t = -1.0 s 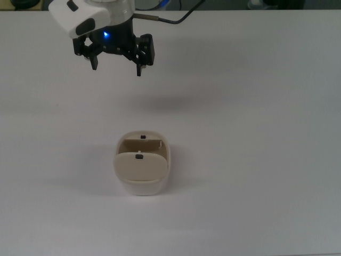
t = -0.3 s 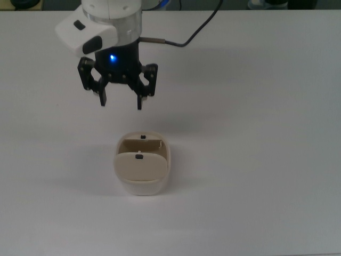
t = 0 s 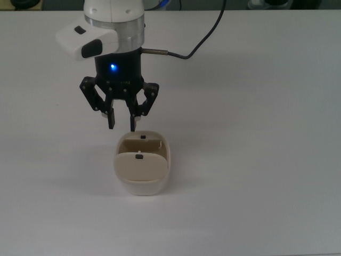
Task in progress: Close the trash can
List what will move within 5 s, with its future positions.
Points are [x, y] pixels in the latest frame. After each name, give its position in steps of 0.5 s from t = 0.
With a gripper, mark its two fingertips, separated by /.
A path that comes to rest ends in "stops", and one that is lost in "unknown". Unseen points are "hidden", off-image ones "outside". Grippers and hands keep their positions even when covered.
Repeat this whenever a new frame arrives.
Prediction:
beige trash can lid: [141, 166] [141, 166] [141, 164] [142, 157] stops
gripper: [111, 125]/[134, 128] [136, 156]/[139, 156] [143, 167]/[144, 167] [141, 154]/[141, 154] [142, 153]/[142, 153] [142, 148]/[150, 148] [125, 106]/[154, 109] [117, 75]/[157, 78] [115, 67]/[155, 70] stops

